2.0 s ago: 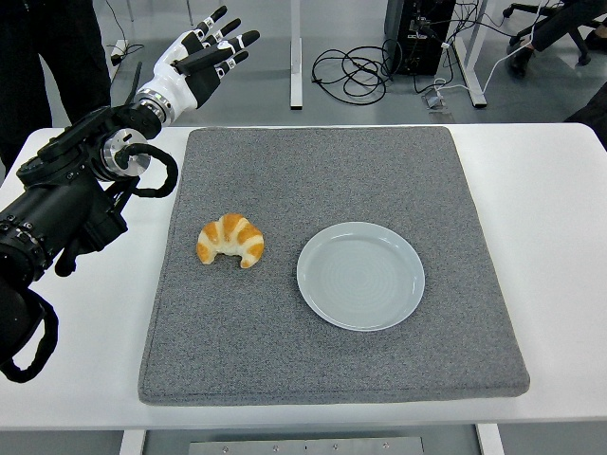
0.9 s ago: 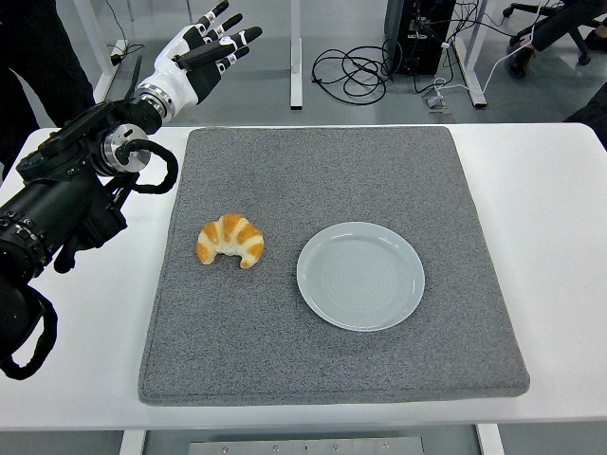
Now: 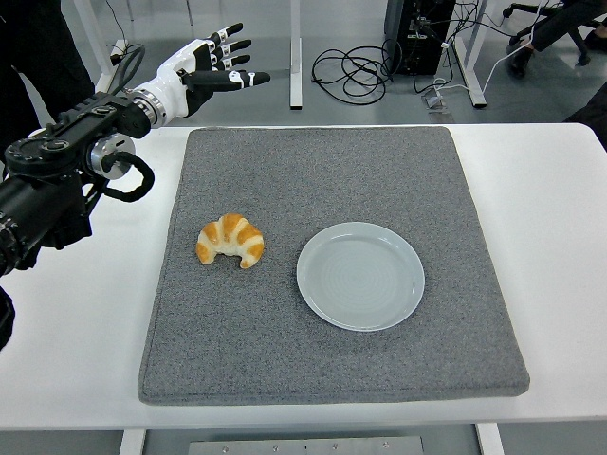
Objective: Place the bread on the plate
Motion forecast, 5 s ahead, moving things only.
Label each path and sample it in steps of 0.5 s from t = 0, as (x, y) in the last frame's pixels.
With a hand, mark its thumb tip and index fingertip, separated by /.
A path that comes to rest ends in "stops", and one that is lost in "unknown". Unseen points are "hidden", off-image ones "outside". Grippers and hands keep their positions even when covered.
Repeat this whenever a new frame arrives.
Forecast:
croissant: (230, 239) (230, 239) (230, 239) (230, 239) (230, 239) (230, 239) (230, 239) (231, 238) (232, 236) (235, 232) (231, 170)
white and black robot hand: (269, 77)/(242, 26) (247, 111)/(244, 25) (244, 170)/(256, 71) (220, 213)/(245, 120) (208, 235)/(239, 151) (224, 251)/(257, 174) (232, 262)/(264, 188) (233, 259)/(264, 186) (234, 256)/(262, 194) (239, 252)/(262, 214) (236, 189)/(259, 158)

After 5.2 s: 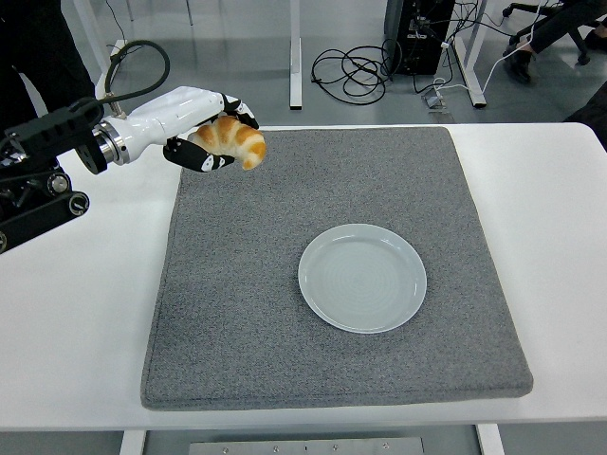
croissant: (229, 140) (225, 67) (240, 72) (359, 107) (412, 158) (392, 196) (382, 248) (365, 273) stops
white and black robot hand: (234, 159)/(258, 128) (231, 89)/(258, 54) (246, 95)/(273, 61) (360, 127)/(394, 96) (410, 175)/(447, 151) (389, 210)/(425, 191) (378, 259)/(414, 246) (361, 282)/(395, 269) (359, 287)/(398, 271) (368, 248)/(439, 205) (378, 200)/(476, 130)

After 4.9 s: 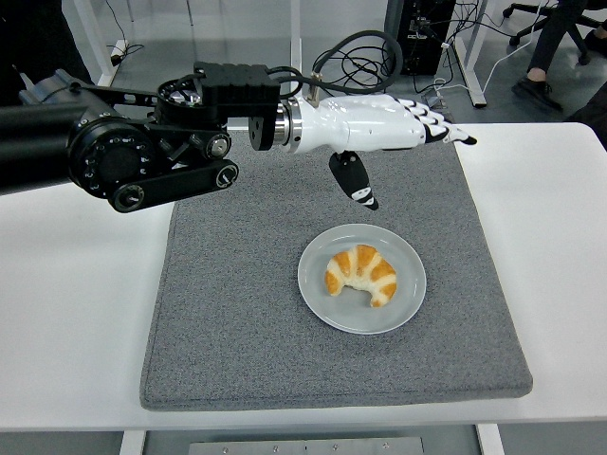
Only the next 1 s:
white and black robot hand: (377, 208)/(476, 142) (383, 173)/(474, 85) (371, 123)/(388, 17)

